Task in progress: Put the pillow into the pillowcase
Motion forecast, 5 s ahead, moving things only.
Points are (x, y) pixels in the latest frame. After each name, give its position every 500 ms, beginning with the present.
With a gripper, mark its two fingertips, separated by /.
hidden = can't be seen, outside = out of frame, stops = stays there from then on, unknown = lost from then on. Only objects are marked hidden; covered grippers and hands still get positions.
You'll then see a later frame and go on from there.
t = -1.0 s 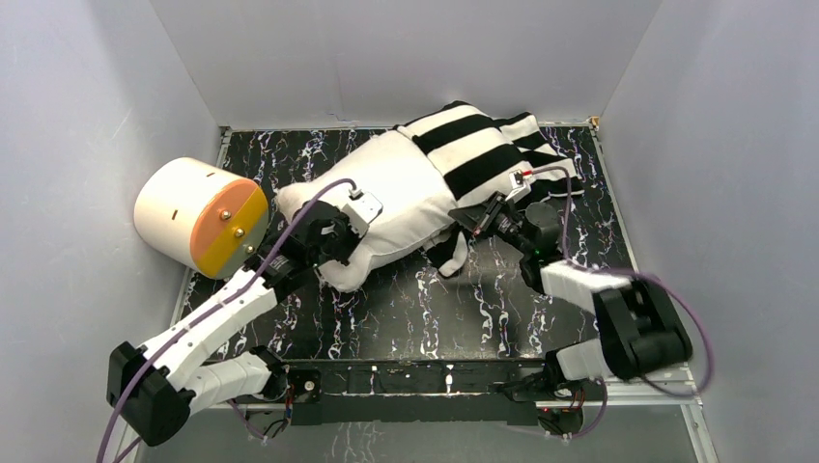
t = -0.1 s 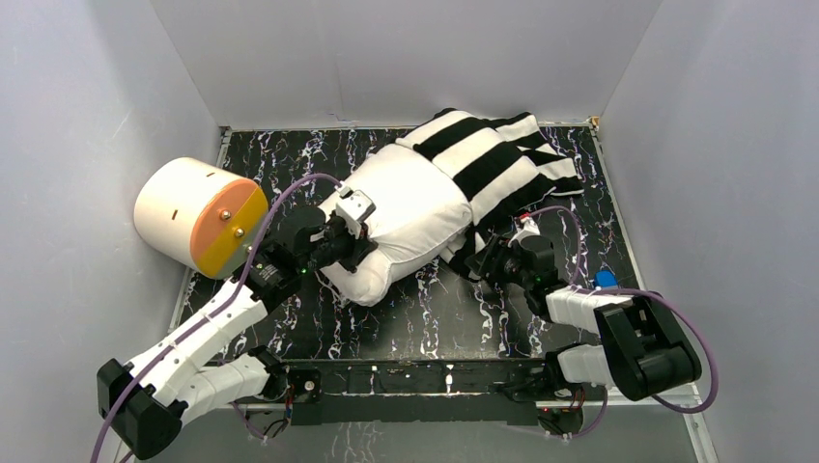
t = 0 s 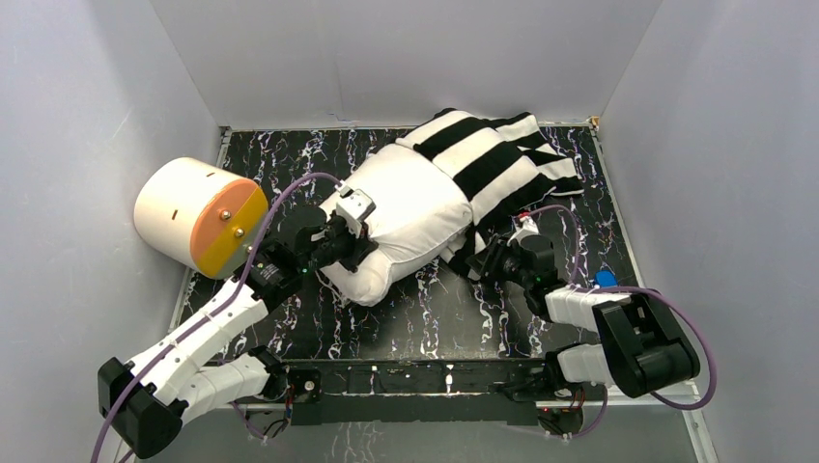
white pillow: (417, 208) (420, 211) (409, 205) (397, 199) (390, 199) (383, 198) (386, 199) (390, 201) stops
black-and-white striped pillowcase: (493, 169) (504, 148) (489, 140) (472, 134) (455, 131) (439, 128) (435, 128) (443, 138) (461, 159) (469, 159) (473, 161)
robot's left gripper: (376, 242)/(379, 244) (374, 207)/(377, 209) (352, 186)/(354, 185) (315, 190)/(320, 185) (303, 210)/(322, 197) (260, 192)/(291, 182) (321, 218)/(350, 215) (338, 218)/(361, 211) (341, 215)/(365, 207) (307, 216)/(338, 204) (307, 233)/(336, 224)
robot's right gripper: (468, 259)/(477, 261) (481, 188)/(481, 188) (419, 143)/(419, 143) (423, 155)/(442, 144) (455, 231)/(478, 224) (454, 217)/(474, 210) (441, 207)/(446, 204) (406, 214)/(406, 214) (403, 244)/(409, 241) (392, 183)/(410, 172) (392, 160)/(397, 154)

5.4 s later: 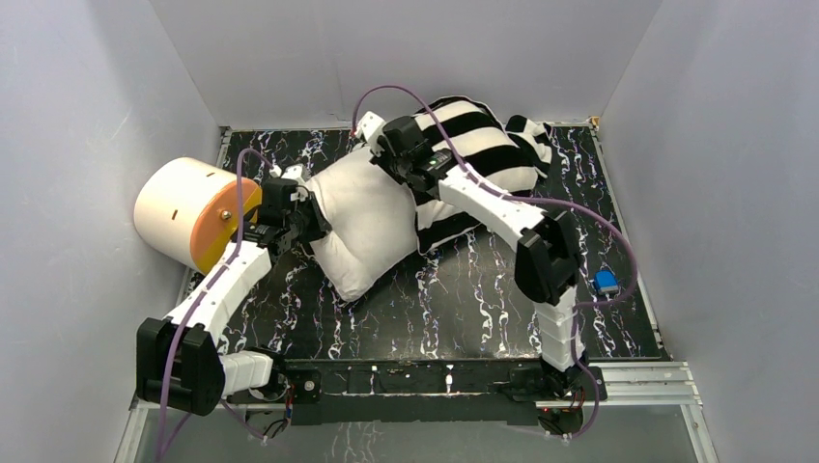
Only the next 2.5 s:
white pillow: (389, 207) (396, 209) (402, 211) (402, 216) (402, 221) (402, 225)
robot's left gripper: (328, 228)/(331, 227) (349, 224)/(351, 223) (367, 229)/(370, 228) (362, 235)/(385, 229) (342, 172)/(368, 164) (366, 160)/(387, 155)
robot's right gripper: (392, 166)/(392, 166) (367, 193)/(367, 193) (394, 204)/(394, 204) (408, 226)/(421, 219) (405, 213)/(427, 201) (399, 223)/(417, 211)

